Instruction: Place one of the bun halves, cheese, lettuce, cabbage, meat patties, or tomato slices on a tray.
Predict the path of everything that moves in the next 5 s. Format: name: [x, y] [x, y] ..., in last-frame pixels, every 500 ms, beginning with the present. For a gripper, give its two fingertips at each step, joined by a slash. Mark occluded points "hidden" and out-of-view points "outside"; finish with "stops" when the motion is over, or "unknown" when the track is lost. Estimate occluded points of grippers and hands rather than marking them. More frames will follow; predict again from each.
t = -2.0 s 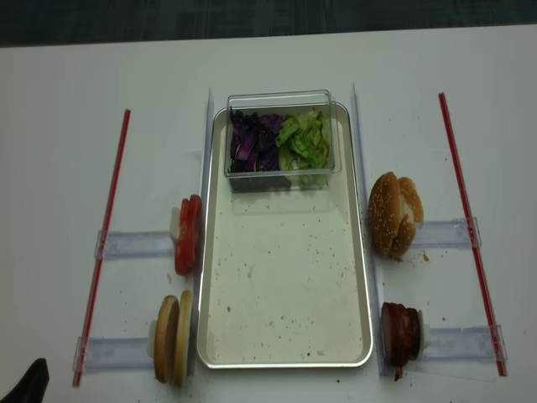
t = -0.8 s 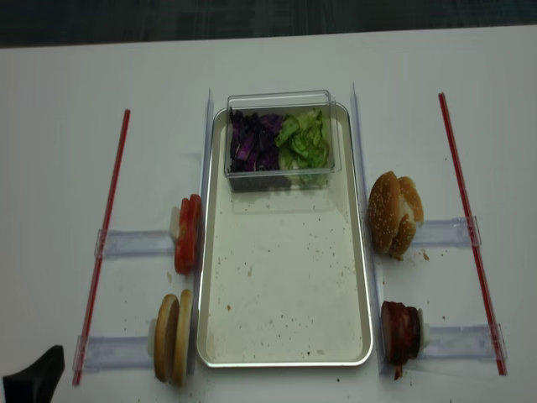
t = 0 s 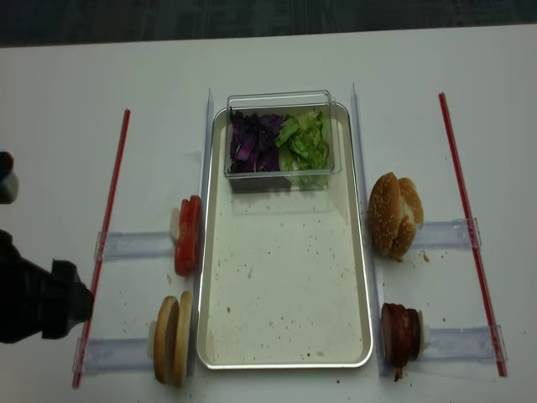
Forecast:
black robot gripper: [91, 309]/[86, 311] [101, 317]/[95, 319] [106, 315]/[100, 317] [110, 314]/[104, 315] [116, 312]/[110, 313] [119, 309]/[113, 311] [133, 314]/[127, 315] [174, 365]/[165, 365] [198, 363]/[175, 358] [204, 359]/[175, 352] [208, 350]/[177, 343]

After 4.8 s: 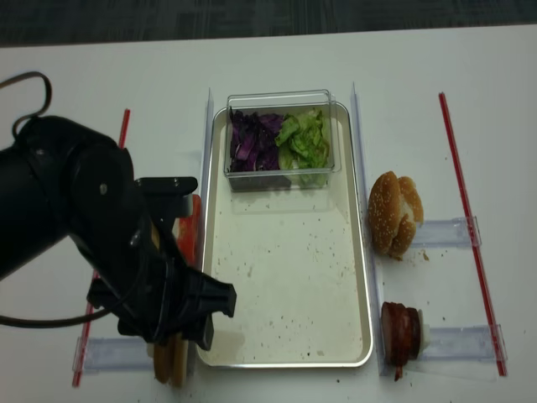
plain bun half: [182, 338] [182, 338] [182, 338] [182, 338] [182, 338] [182, 338] [181, 338] [178, 338] [177, 339] [189, 317] [209, 281]
black robot gripper: [207, 349]/[177, 343] [209, 351]/[177, 343] [205, 347]/[175, 340] [202, 345]/[173, 338] [196, 346]/[172, 340] [192, 347]/[172, 342] [190, 346]/[171, 341] [184, 343]/[169, 340] [183, 344]/[169, 340] [193, 322]/[179, 318] [210, 286]/[196, 282]

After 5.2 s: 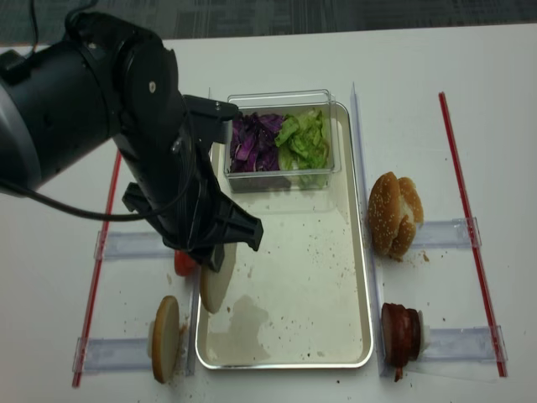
plain bun half: [217, 266] [241, 276] [275, 243] [278, 249] [277, 242] [276, 251] [275, 256] [274, 256] [279, 260] [282, 262] [284, 264]
black robot gripper: [216, 271]/[203, 267] [236, 280]/[223, 274] [266, 246]/[254, 244] [269, 251]/[257, 249] [267, 242]/[255, 241] [267, 250]/[255, 249] [267, 253]/[255, 253] [267, 254]/[255, 254] [270, 256]/[258, 257] [271, 259]/[260, 261] [272, 261]/[259, 265]

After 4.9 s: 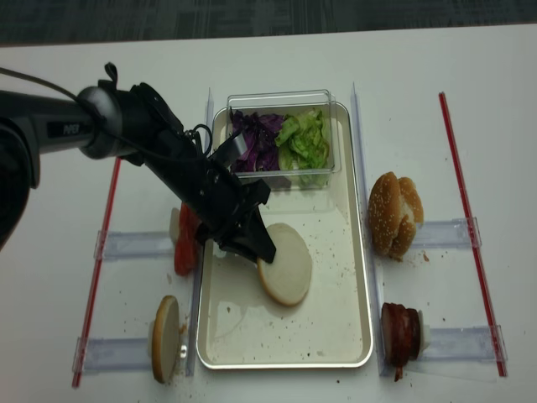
black robot gripper: [272, 261]/[261, 264] [274, 262]/[255, 268] [277, 263]/[251, 272] [278, 239]/[248, 248] [275, 197]/[241, 203] [241, 169]/[202, 165] [206, 164]/[164, 150] [156, 152]/[112, 143] [104, 140]/[56, 140] [96, 124]/[47, 125] [79, 161]/[39, 155]

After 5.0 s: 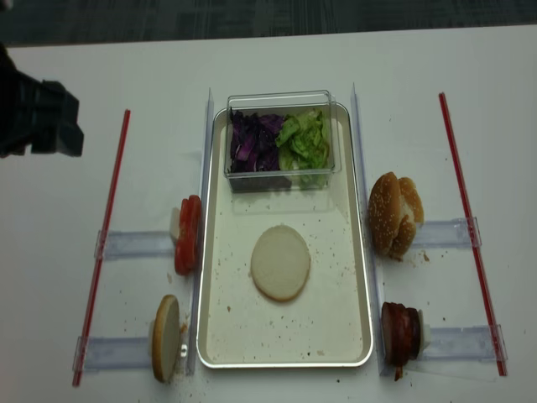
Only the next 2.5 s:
black robot gripper: [80, 155]/[40, 149] [76, 232]/[28, 223] [73, 308]/[16, 298] [69, 369]/[10, 357] [62, 365]/[29, 359] [55, 361]/[48, 360]

